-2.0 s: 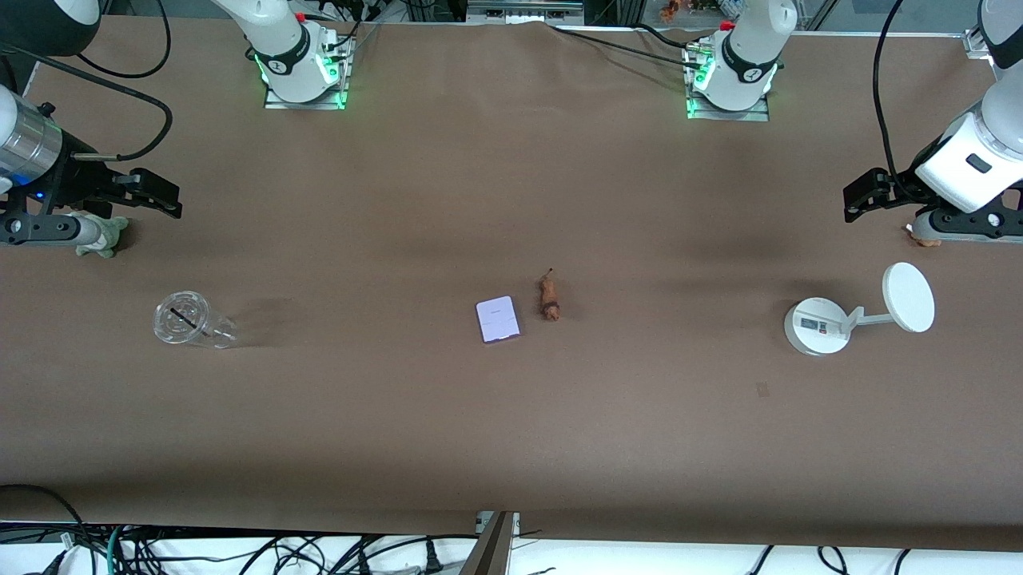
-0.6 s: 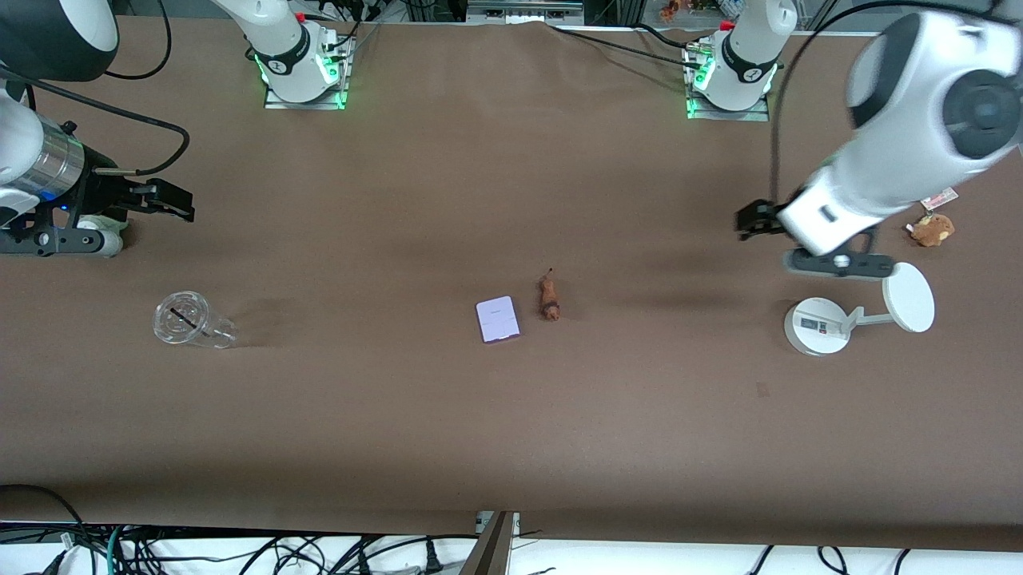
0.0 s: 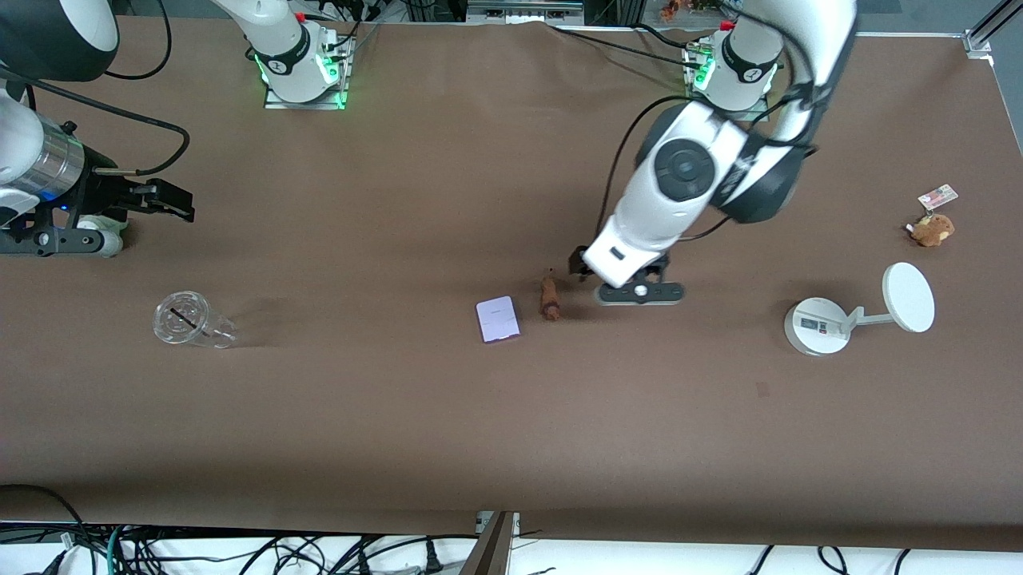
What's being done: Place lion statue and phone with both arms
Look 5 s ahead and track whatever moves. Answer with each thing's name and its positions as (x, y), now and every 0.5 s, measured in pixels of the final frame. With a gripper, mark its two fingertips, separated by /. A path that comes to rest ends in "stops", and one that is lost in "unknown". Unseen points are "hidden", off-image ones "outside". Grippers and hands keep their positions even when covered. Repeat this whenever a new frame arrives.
brown lion statue: (550, 297) hidden hidden hidden hidden (748, 308) (764, 310) (742, 319) stops
robot's left gripper: (585, 275)/(634, 275) (535, 286)/(578, 289) (526, 294)/(567, 297) (542, 301)/(560, 303) (587, 301)/(605, 302) (730, 307)/(750, 306) (754, 323)/(771, 322) (733, 329)/(749, 328) (727, 326)/(763, 325) (761, 307)/(812, 305) (828, 286)/(890, 282)
robot's right gripper: (128, 216)/(189, 216) (131, 217)/(191, 217) (132, 218)/(193, 217) (137, 217)/(198, 217) (145, 219)/(205, 217) (238, 268)/(294, 259) (326, 320)/(375, 309) (407, 341)/(451, 331) (450, 337)/(493, 326) (469, 331)/(511, 321) (478, 329)/(518, 318)

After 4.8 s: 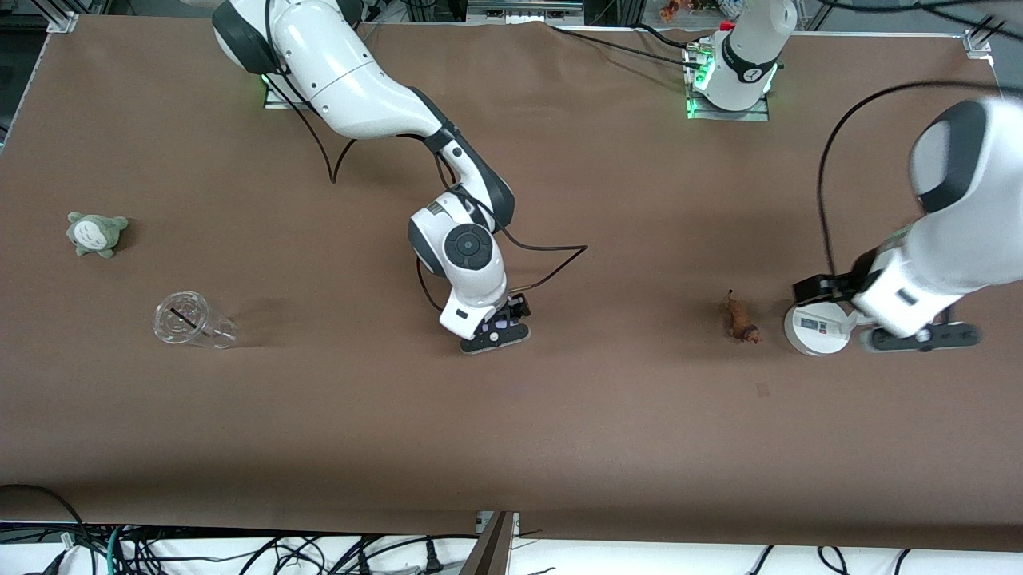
lavender folded phone: hidden hidden hidden hidden hidden hidden hidden (347, 328) (288, 328) (281, 339) (287, 343)
robot's left gripper: (800, 299)/(857, 296) (853, 257)/(919, 255) (858, 224)/(924, 225) (854, 227)/(919, 228) (853, 229)/(918, 228) (851, 229)/(916, 229) (850, 229)/(914, 229) stops
robot's right gripper: (473, 331)/(514, 321) (483, 327)/(523, 317) (485, 333)/(526, 322) (489, 337)/(530, 326) (491, 338)/(530, 326) (488, 346)/(523, 335) (432, 358)/(471, 351) (309, 335)/(355, 332) (255, 338)/(297, 341) (266, 347)/(304, 350) (272, 349)/(308, 353)

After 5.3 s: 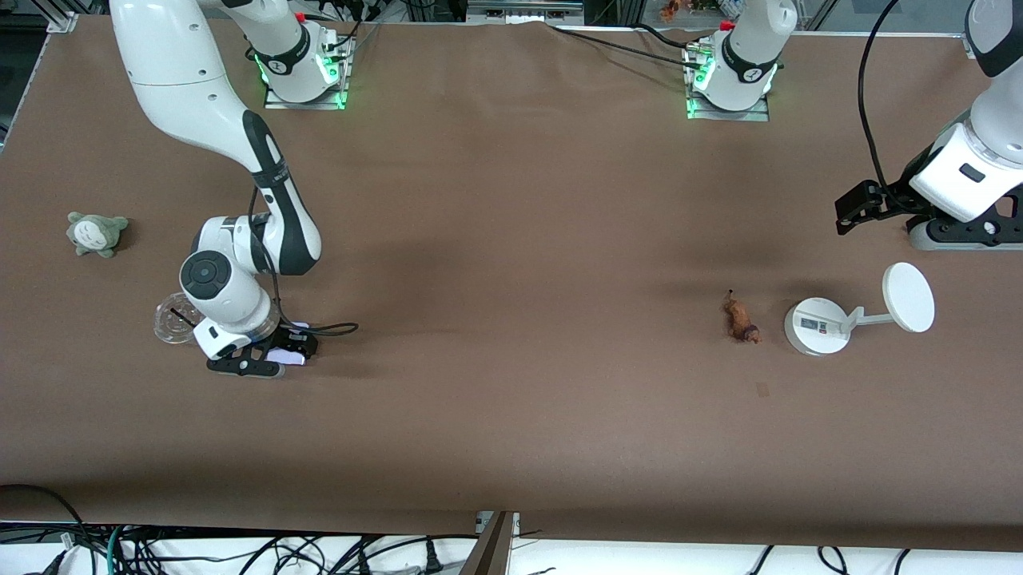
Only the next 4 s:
robot's right gripper: (270, 350)/(306, 354) (261, 351)/(297, 355) (257, 351)/(293, 354) (252, 351)/(294, 354) (221, 310)/(268, 313) (156, 233)/(213, 237) (125, 205)/(186, 211) (109, 200)/(169, 209) (75, 192)/(134, 197)

